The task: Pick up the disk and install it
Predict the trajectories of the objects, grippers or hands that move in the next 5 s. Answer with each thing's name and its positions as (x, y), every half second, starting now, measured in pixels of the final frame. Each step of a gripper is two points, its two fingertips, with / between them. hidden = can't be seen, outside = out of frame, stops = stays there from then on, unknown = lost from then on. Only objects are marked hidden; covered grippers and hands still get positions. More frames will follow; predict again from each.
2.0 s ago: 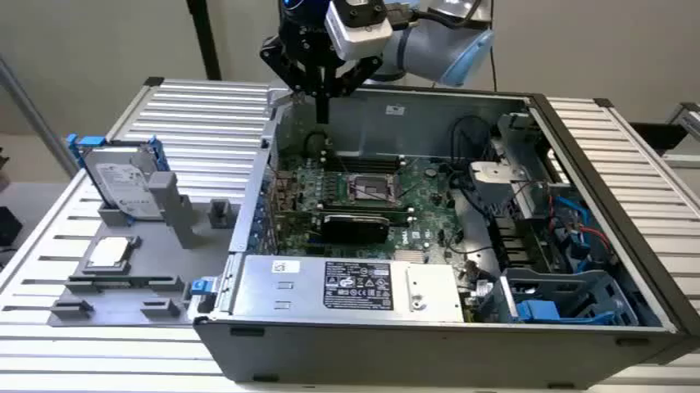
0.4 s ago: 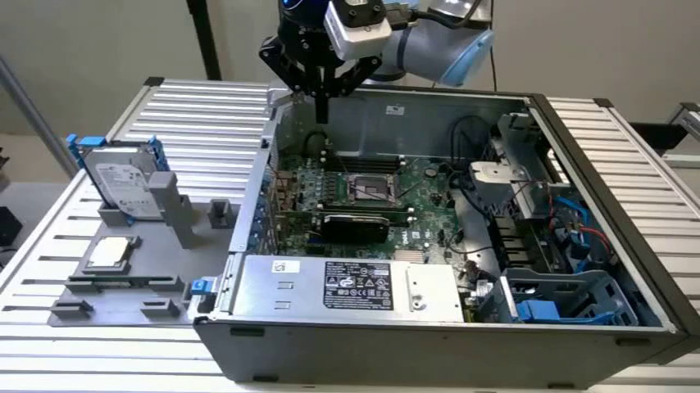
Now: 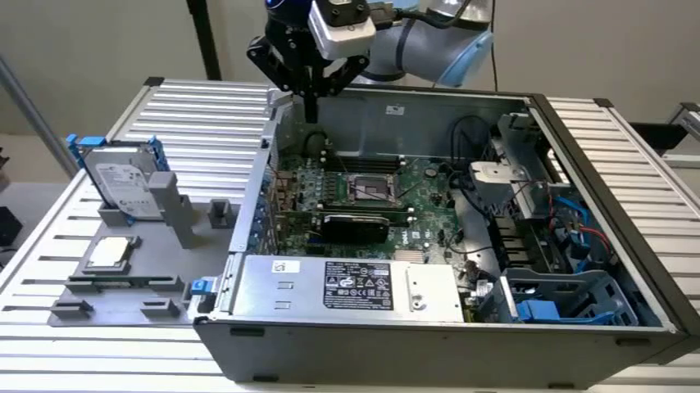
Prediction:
gripper: (337, 125)/(337, 125) (317, 124)/(317, 124) (298, 123)/(298, 123) (278, 122)/(278, 122) (258, 119)/(258, 119) (239, 117)/(239, 117) (221, 115)/(221, 115) (204, 113)/(204, 113) (188, 113)/(188, 113) (171, 114)/(171, 114) (156, 115)/(156, 115)

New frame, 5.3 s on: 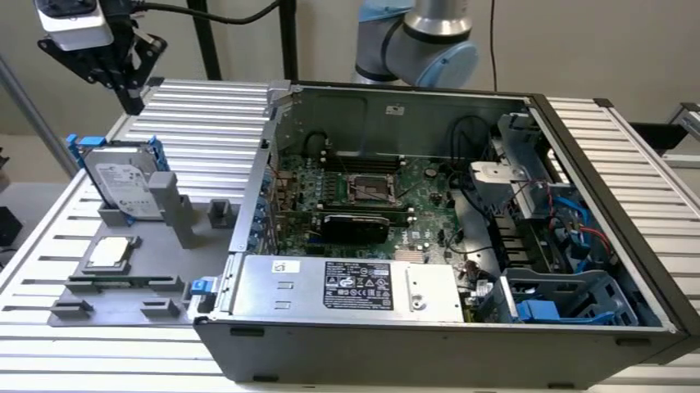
gripper: (147, 115)/(147, 115) (132, 116)/(132, 116) (117, 118)/(117, 118) (103, 120)/(103, 120) (91, 122)/(91, 122) (87, 125)/(87, 125) stops

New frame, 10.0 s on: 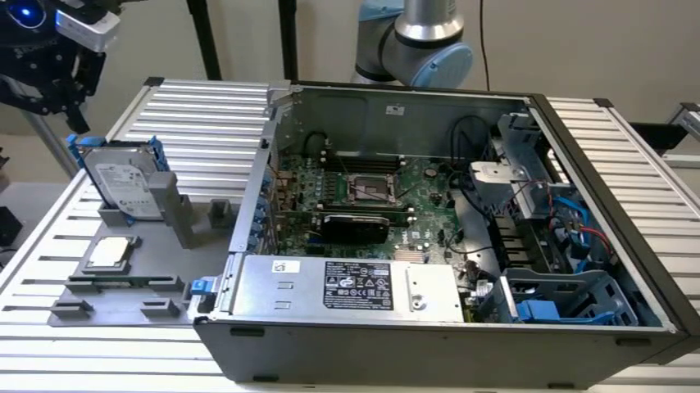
gripper: (82, 134)/(82, 134) (82, 135)/(82, 135) (82, 135)/(82, 135) (81, 136)/(81, 136) (83, 136)/(83, 136) (84, 136)/(84, 136) (85, 137)/(85, 137) (86, 138)/(86, 138) (90, 124)/(79, 145) (94, 107)/(70, 154) (95, 108)/(71, 155)

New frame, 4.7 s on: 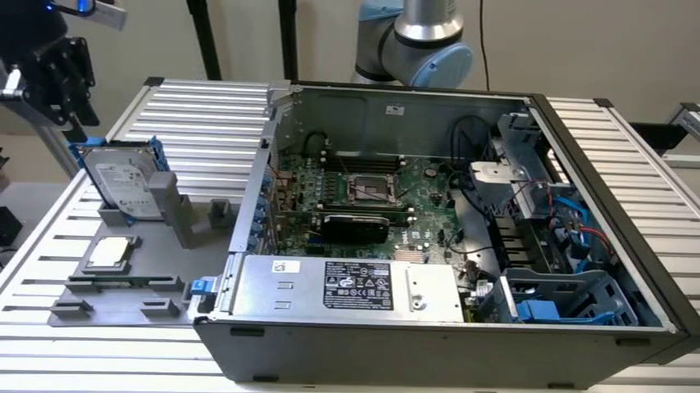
gripper: (94, 107)/(70, 154) (95, 108)/(71, 155) (97, 111)/(73, 158) (100, 116)/(76, 163) (102, 121)/(79, 168) (105, 127)/(82, 174) (107, 132)/(85, 179) (110, 137)/(88, 184) stops

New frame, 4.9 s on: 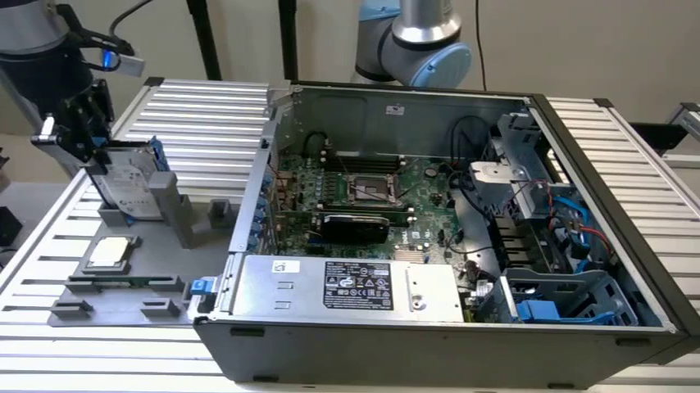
gripper: (110, 141)/(91, 187) (111, 141)/(92, 188) (111, 142)/(92, 188) (105, 171)/(105, 171) stops

